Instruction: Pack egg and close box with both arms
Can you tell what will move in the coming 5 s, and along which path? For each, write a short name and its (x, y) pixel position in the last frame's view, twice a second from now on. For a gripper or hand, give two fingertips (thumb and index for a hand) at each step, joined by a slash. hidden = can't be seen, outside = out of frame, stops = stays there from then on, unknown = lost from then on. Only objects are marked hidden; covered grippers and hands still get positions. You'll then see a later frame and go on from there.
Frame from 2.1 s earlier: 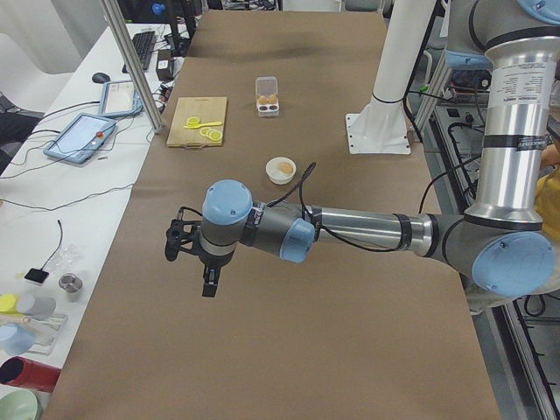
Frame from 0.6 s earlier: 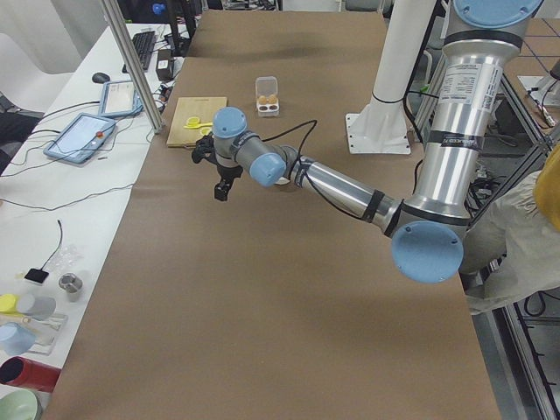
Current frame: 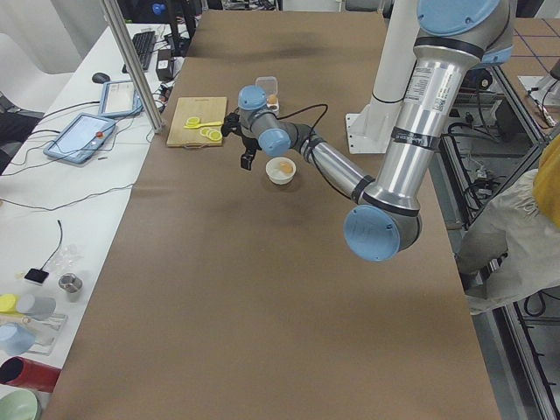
robot's left gripper: (249, 168)/(260, 150) (267, 158)/(275, 141) (270, 163)/(276, 149) (271, 169)/(278, 155) (273, 172)/(279, 159) (278, 174)/(284, 160) (279, 175)/(286, 162) (282, 175)/(288, 162) stops

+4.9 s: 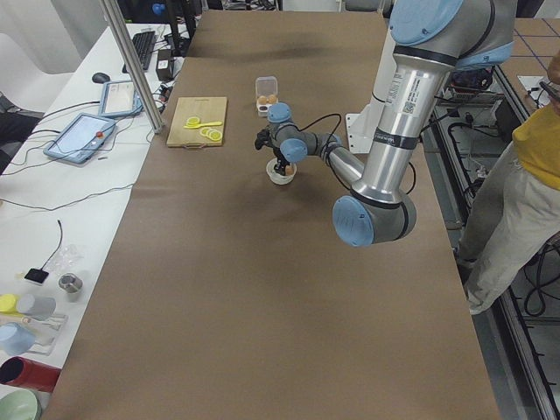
brown egg: (288, 170) (286, 164) (272, 142) (258, 118) (256, 104) (261, 96) (265, 96) (270, 96) (271, 99) (272, 101) (272, 104)
hand on the left: (549, 85)/(543, 89) (542, 84)/(529, 86) (543, 86)/(528, 88) (544, 89)/(528, 90) (544, 90)/(528, 91) stops
robot's left gripper: (283, 175)/(287, 167) (281, 170)/(285, 162) (268, 155)/(272, 146) (252, 120)/(256, 111) (248, 103)/(252, 95) (256, 102)/(261, 95) (266, 100)/(271, 94) (267, 100)/(272, 94) (266, 103)/(271, 97) (264, 106)/(271, 98) (258, 105)/(267, 93)

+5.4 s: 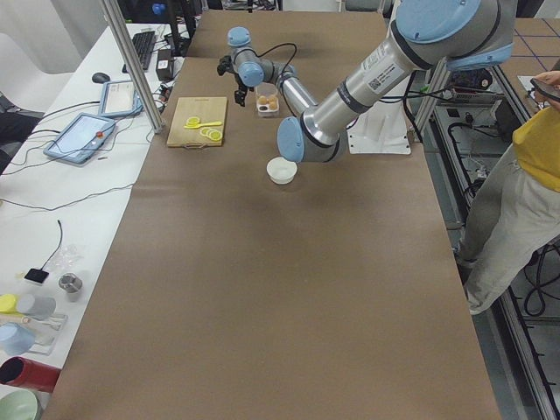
robot's left gripper: (240, 109)/(248, 95) (214, 131)/(224, 115) (208, 146)/(219, 129) (210, 151)/(220, 133) (205, 174)/(217, 155) (200, 191)/(212, 170) (197, 199)/(210, 178) stops
robot's right gripper: (248, 12)/(249, 4) (245, 20)/(244, 14) (241, 27)/(240, 22) (241, 32)/(239, 26) (245, 39)/(244, 38) (256, 54)/(256, 54) (260, 64)/(260, 64) (257, 72)/(257, 72) (258, 79)/(258, 79) (258, 83)/(258, 83) (254, 84)/(254, 84)

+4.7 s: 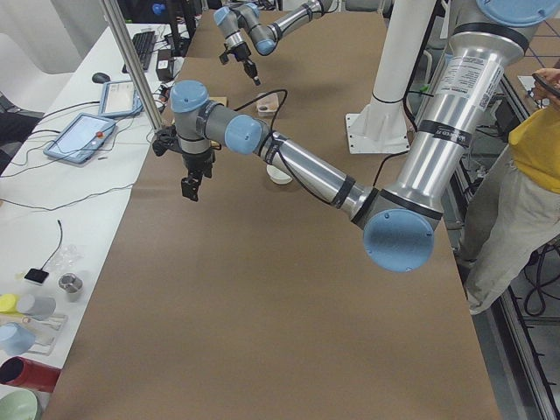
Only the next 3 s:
robot's left gripper: (195, 199)/(208, 178) (197, 202)/(210, 181) (200, 206)/(212, 185) (202, 215)/(214, 192) (216, 251)/(226, 224) (234, 265)/(238, 233) (240, 277)/(242, 244)
robot's right gripper: (256, 85)/(256, 85) (250, 82)/(250, 82) (238, 63)/(237, 62) (233, 32)/(232, 27) (238, 13)/(236, 5) (243, 10)/(242, 0) (250, 9)/outside

